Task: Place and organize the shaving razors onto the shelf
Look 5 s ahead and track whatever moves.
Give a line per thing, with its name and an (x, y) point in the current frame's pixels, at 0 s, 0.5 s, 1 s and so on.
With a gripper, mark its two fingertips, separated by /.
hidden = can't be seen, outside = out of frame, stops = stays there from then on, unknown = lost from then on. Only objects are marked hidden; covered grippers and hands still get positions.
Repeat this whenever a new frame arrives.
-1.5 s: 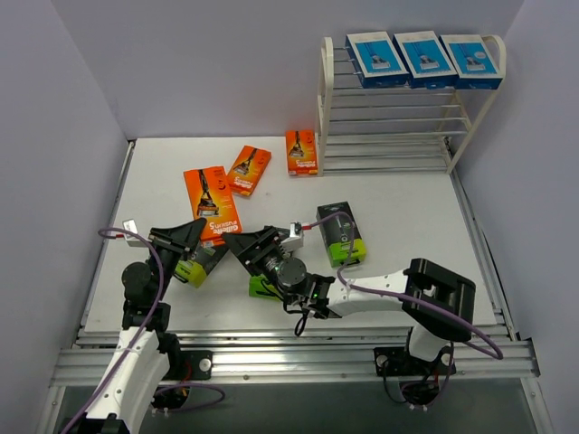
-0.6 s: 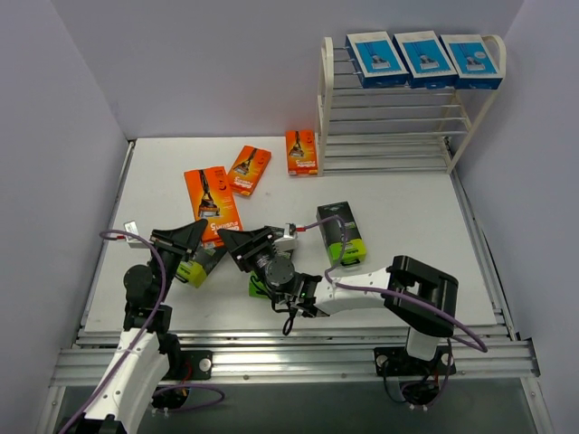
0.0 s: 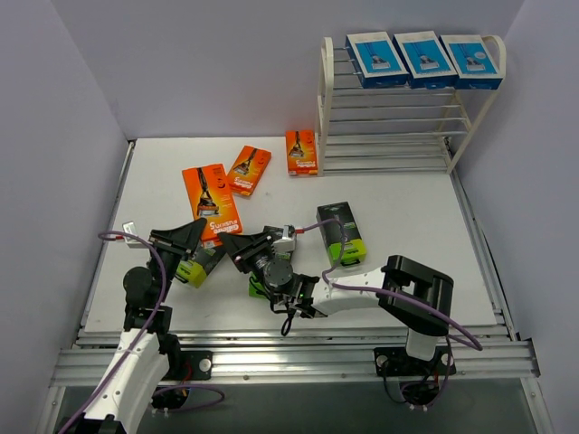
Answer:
orange razor box: (212, 205) (213, 205) (214, 205) (227, 204) (275, 196) (350, 183) (387, 175) (407, 163) (417, 144) (427, 126) (436, 113)
robot's left gripper: (203, 220)/(204, 218) (205, 222)/(205, 220) (205, 223)/(205, 221) (209, 228)/(212, 218) (201, 215)/(212, 202) (197, 193)/(215, 178) (204, 177)/(225, 165) (207, 184)/(232, 176) (207, 185)/(232, 177) (212, 188)/(235, 181) (214, 191)/(236, 183)
robot's right gripper: (220, 234)/(222, 238) (220, 232)/(223, 237) (221, 231)/(223, 235) (233, 230)/(235, 233) (281, 218)/(282, 222) (357, 208)/(357, 213) (391, 207)/(392, 213) (408, 184)/(408, 190) (420, 164)/(421, 169) (432, 143)/(433, 148) (442, 127)/(443, 133)

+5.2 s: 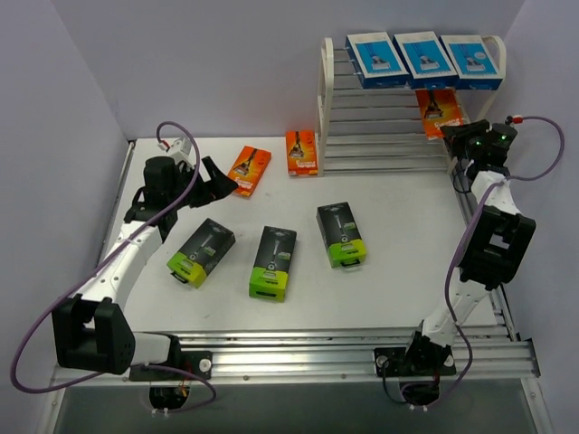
robot's left gripper: (215, 191)/(237, 184) (217, 193)/(238, 185) (218, 194)/(239, 187) (219, 194)/(240, 187) (221, 195)/(242, 188) (222, 195)/(243, 188) stops
robot's right gripper: (443, 128)/(444, 133) (444, 128)/(445, 133) (446, 125)/(448, 134) (446, 122)/(449, 138) (443, 129)/(447, 146) (444, 126)/(448, 144) (446, 119)/(448, 136) (446, 114)/(447, 131) (448, 111)/(448, 128) (446, 116)/(446, 132) (444, 115)/(445, 131)

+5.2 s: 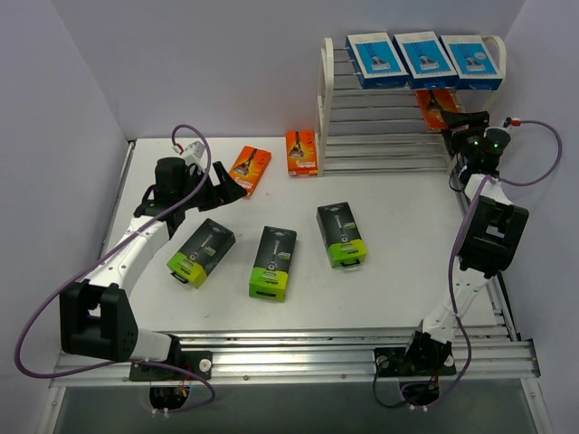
orange razor box: (248, 170) (248, 170) (248, 170) (248, 170) (248, 170) (248, 170) (248, 170) (248, 170) (251, 170) (252, 176) (247, 191)
robot's left gripper: (225, 197)/(246, 191) (225, 197)/(246, 191) (224, 198)/(245, 192) (216, 197)/(238, 190) (213, 208)/(236, 199) (226, 202)/(245, 188) (226, 198)/(243, 181) (225, 192)/(238, 175) (230, 188)/(235, 181) (231, 192)/(234, 188) (226, 199)/(227, 196)
robot's right gripper: (443, 113)/(444, 129) (441, 116)/(441, 133) (439, 132)/(439, 151) (412, 162)/(413, 180) (343, 198)/(358, 211) (343, 213)/(364, 219) (341, 218)/(362, 222) (339, 218)/(361, 221) (338, 219)/(359, 223) (339, 219)/(359, 223) (324, 225)/(343, 227)

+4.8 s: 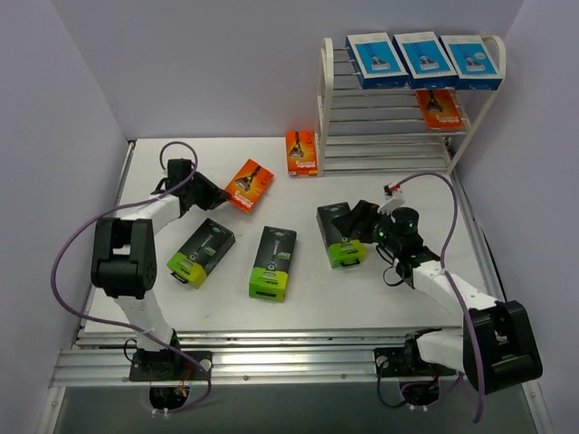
orange razor box: (249, 185) (243, 204) (239, 222) (239, 235) (241, 242) (244, 244) (243, 241) (239, 240) (246, 225) (255, 209) (253, 225)
robot's left gripper: (227, 198)/(229, 195) (223, 199)/(223, 199) (220, 224)/(220, 224) (220, 238)/(220, 238) (221, 250)/(221, 250) (223, 255)/(223, 255) (223, 261)/(223, 261) (223, 268)/(225, 264) (221, 276)/(228, 267) (222, 249)/(235, 235) (227, 235)/(236, 225)
robot's right gripper: (333, 220)/(352, 224) (297, 242)/(317, 243) (269, 253)/(286, 257) (251, 260)/(263, 272) (241, 253)/(251, 269) (238, 250)/(246, 265) (242, 252)/(246, 258) (244, 249)/(247, 255) (252, 236)/(255, 240) (263, 221)/(266, 224) (260, 237)/(264, 239)

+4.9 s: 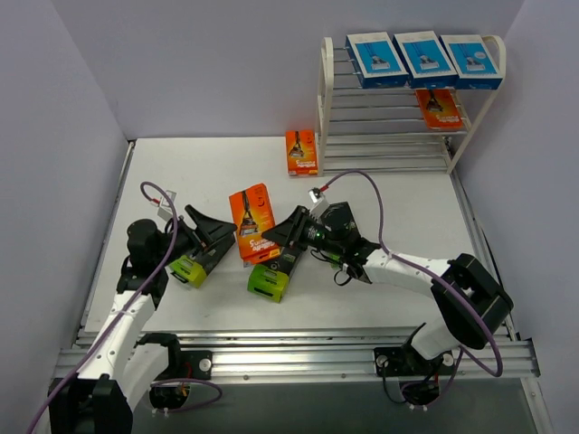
orange razor box: (254, 224) (242, 234) (238, 237) (231, 236) (224, 224) (227, 218) (231, 219) (232, 219) (237, 222) (241, 224) (275, 205)
robot's left gripper: (226, 235)/(235, 225) (227, 237)/(236, 226) (226, 219)/(229, 213) (220, 216)/(221, 213) (208, 206)/(209, 202) (216, 202)/(218, 198) (220, 205)/(222, 201) (219, 205)/(221, 201) (218, 212)/(222, 203) (220, 224)/(225, 206) (218, 227)/(221, 208)
robot's right gripper: (263, 235)/(267, 237) (253, 245)/(256, 246) (250, 250)/(252, 250) (255, 243)/(260, 245) (267, 234)/(281, 240) (251, 246)/(266, 257) (247, 238)/(257, 249) (248, 236)/(254, 243) (250, 236)/(255, 241) (256, 239)/(258, 242) (287, 219)/(289, 224)

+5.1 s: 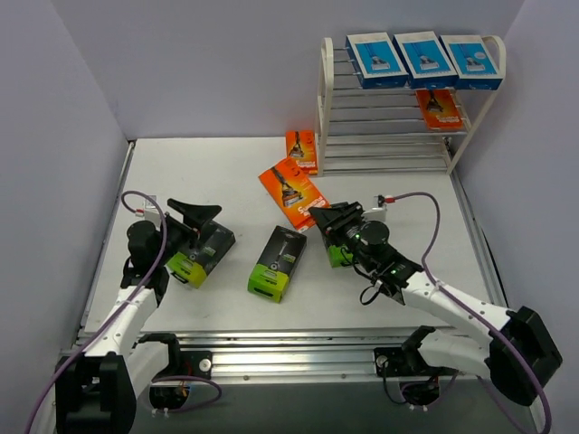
orange razor box: (293, 194) (370, 183) (394, 160) (399, 134) (402, 120) (401, 115) (402, 110) (404, 105) stops
robot's left gripper: (216, 225)/(219, 206) (205, 199)/(218, 183) (205, 203)/(224, 191) (209, 208)/(228, 196) (214, 210)/(232, 199) (217, 213)/(235, 201) stops
robot's right gripper: (310, 209)/(312, 214) (380, 198)/(383, 204) (403, 173)/(405, 179) (407, 145)/(409, 151) (410, 134)/(412, 140) (407, 133)/(408, 138) (407, 127)/(409, 132) (409, 121)/(411, 126) (408, 119)/(409, 125) (410, 113)/(412, 126) (409, 106)/(413, 126)

